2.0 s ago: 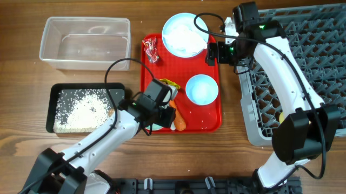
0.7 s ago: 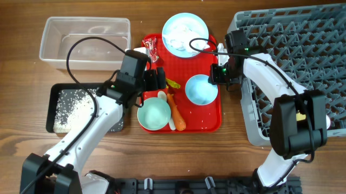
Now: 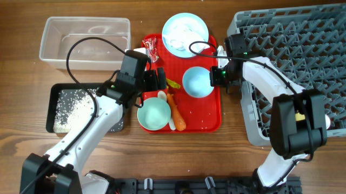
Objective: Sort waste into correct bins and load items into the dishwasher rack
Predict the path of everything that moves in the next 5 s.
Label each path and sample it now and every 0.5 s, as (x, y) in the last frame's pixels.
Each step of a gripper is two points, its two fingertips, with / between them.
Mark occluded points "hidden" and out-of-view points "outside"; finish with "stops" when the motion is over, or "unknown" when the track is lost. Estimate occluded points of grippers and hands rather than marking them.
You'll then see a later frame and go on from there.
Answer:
light blue bowl: (198, 82) (241, 45) (276, 19) (257, 38) (255, 40) stops
crumpled white napkin: (186, 39) (186, 39) (186, 39) (186, 39) (186, 39) (186, 39) (173, 36) (151, 31) (130, 26) (104, 59) (104, 59)
robot's left gripper: (139, 77)/(164, 75) (139, 78)/(164, 76) (139, 78)/(164, 76) (139, 78)/(164, 76) (139, 78)/(164, 76) (139, 76)/(165, 73) (169, 31)/(190, 34) (185, 46)/(185, 46) (120, 29)/(121, 29) (137, 42)/(160, 42) (153, 55)/(161, 54)
robot's right gripper: (212, 82)/(212, 82) outside (282, 13)/(283, 13) (252, 34)/(269, 14) (227, 29)/(249, 14) (179, 28)/(200, 18) (276, 19)/(302, 26) (273, 25)/(299, 32) (272, 29)/(298, 36) stops

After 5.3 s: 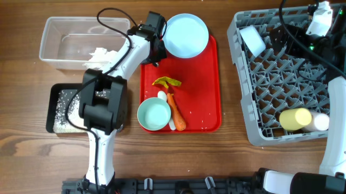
red foil wrapper: (152, 53) (99, 54) (99, 53) (99, 53) (99, 53) (99, 53) (99, 53) hidden (99, 53) (99, 53) hidden
yellow wrapper: (167, 83) (167, 83) (167, 83) (165, 90) (168, 93) (163, 88) (143, 58) hidden (107, 38) (107, 38) hidden
mint green bowl: (154, 114) (154, 114) (154, 114) (154, 114) (154, 114) (154, 115) (154, 115) (154, 115) (154, 115) (154, 115) (160, 102)
robot's left gripper: (156, 58)/(156, 58) (91, 50)/(112, 41) (160, 73)/(180, 80) (159, 76)/(176, 82) (161, 88)/(175, 95) (171, 90)/(171, 90) (119, 30)/(119, 30) (113, 46)/(139, 46) (146, 74)/(166, 76) (128, 79)/(147, 73) (119, 76)/(138, 69)
robot's right gripper: (270, 33)/(296, 39) (270, 33)/(296, 39) (270, 35)/(296, 40) (270, 35)/(295, 41) (270, 35)/(295, 41) (269, 36)/(295, 42) (269, 36)/(295, 42) (269, 36)/(295, 42) (218, 54)/(241, 52) (177, 89)/(192, 82) (166, 111)/(171, 108)

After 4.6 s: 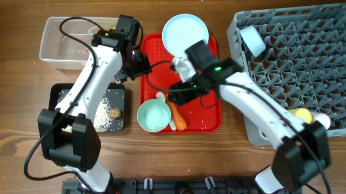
mint green bowl: (154, 115) (162, 97) (170, 78) (220, 70) (276, 63) (286, 63) (284, 65) (282, 65) (282, 65) hidden (261, 87)
robot's left gripper: (128, 78)/(147, 72) (117, 75)/(137, 67) (115, 75)/(140, 64) stops
robot's right gripper: (169, 99)/(182, 92) (166, 113)/(171, 110) (175, 88)/(175, 87) (291, 50)/(291, 50) (291, 64)/(292, 64) (294, 65)/(294, 65) (289, 65)/(289, 65) (289, 62)/(290, 62) (287, 61)/(287, 61) (259, 74)/(275, 62) (227, 58)/(254, 46)

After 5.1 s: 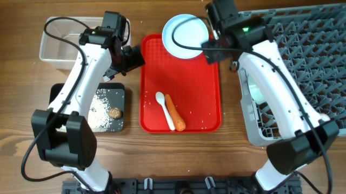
light blue plate: (185, 36) (185, 36) (185, 37) (184, 38) (242, 16) (293, 38) (295, 45) (287, 45) stops
robot's left gripper: (115, 75)/(140, 64) (115, 75)/(140, 64) (115, 75)/(140, 64) (115, 75)/(140, 64) (115, 75)/(140, 64) (115, 75)/(140, 64) (115, 75)/(140, 64) (115, 75)/(140, 64) (131, 76)/(151, 70) (168, 108)/(191, 103) (167, 115)/(184, 111)
robot's right gripper: (211, 51)/(238, 40) (191, 38)/(207, 40) (199, 42)/(209, 46) (203, 44)/(203, 44) outside (334, 24)/(335, 24) (312, 25)/(312, 25) (261, 12)/(296, 8) (213, 35)/(236, 30) (225, 33)/(250, 30) (225, 33)/(250, 31)

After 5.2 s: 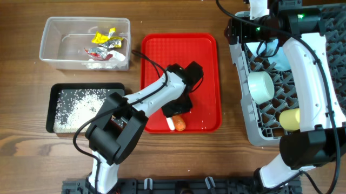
orange carrot: (175, 113) (168, 116) (120, 97) (99, 105) (91, 109) stops
white plastic spoon: (165, 110) (158, 113) (157, 113) (157, 113) (157, 113) (157, 113) (157, 113) (157, 113) (161, 111) (164, 107) (167, 102)
robot's left gripper: (171, 116)/(180, 113) (168, 118)/(170, 117) (120, 97)/(122, 95) (89, 105)/(91, 102) (81, 112)/(98, 96) (100, 89)/(121, 74) (79, 89)/(95, 64) stops
robot's right gripper: (225, 33)/(250, 31) (225, 33)/(250, 30) (225, 33)/(251, 30) (225, 32)/(252, 29) (207, 38)/(230, 31) (164, 76)/(183, 67) (157, 119)/(168, 101) (155, 119)/(167, 104) (167, 120)/(170, 117) (175, 113)/(177, 112) (166, 99)/(177, 91)

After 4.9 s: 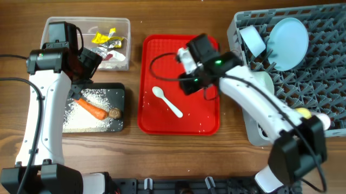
white plastic spoon: (167, 102) (167, 102) (171, 100) (212, 89) (305, 103) (345, 115) hidden hidden hidden hidden hidden
robot's left gripper: (80, 89)/(95, 64) (80, 90)/(95, 64) (80, 90)/(95, 64) (80, 90)/(95, 64) (80, 90)/(95, 64) (80, 90)/(95, 64) (80, 90)/(95, 64) (79, 90)/(95, 65) (79, 90)/(95, 65) (74, 63)/(94, 42) (84, 97)/(110, 93)
robot's right gripper: (179, 88)/(189, 83) (158, 100)/(162, 96) (164, 106)/(165, 105) (219, 60)/(220, 60) outside outside (294, 38)/(320, 46) (241, 71)/(272, 61) (236, 103)/(265, 96) stops

